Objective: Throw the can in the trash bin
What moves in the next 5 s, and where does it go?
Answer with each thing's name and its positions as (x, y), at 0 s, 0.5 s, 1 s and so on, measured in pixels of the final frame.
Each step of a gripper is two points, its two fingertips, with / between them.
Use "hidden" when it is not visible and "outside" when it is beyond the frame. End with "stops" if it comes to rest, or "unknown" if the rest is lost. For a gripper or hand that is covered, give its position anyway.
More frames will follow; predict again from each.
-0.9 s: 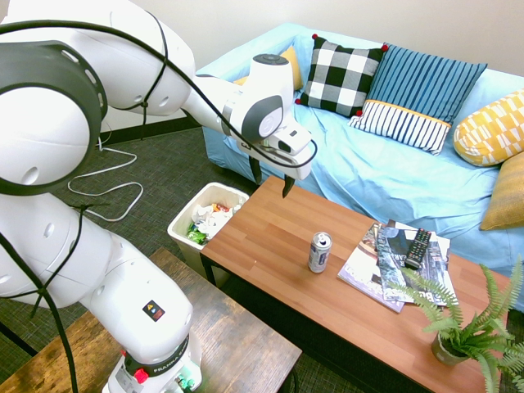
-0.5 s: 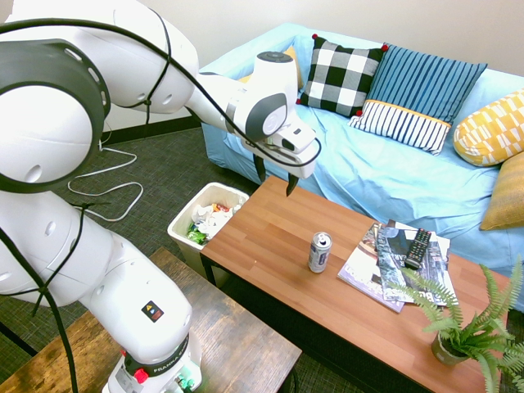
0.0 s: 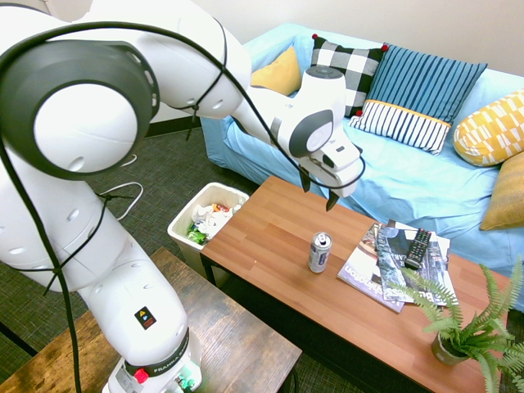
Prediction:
silver drink can: (319, 252) (319, 252) (319, 252) (319, 252) (319, 252) (319, 252) (314, 249) (277, 222) (239, 195) (209, 176) (209, 190)
gripper: (329, 206)/(309, 189) (335, 234)/(318, 215) (330, 253)/(315, 233) (329, 257)/(314, 238) (327, 254)/(312, 235) (328, 256)/(313, 237) (325, 253)/(313, 238) (323, 225)/(312, 214) (253, 156)/(242, 150) (208, 175)/(197, 170) (212, 196)/(202, 191)

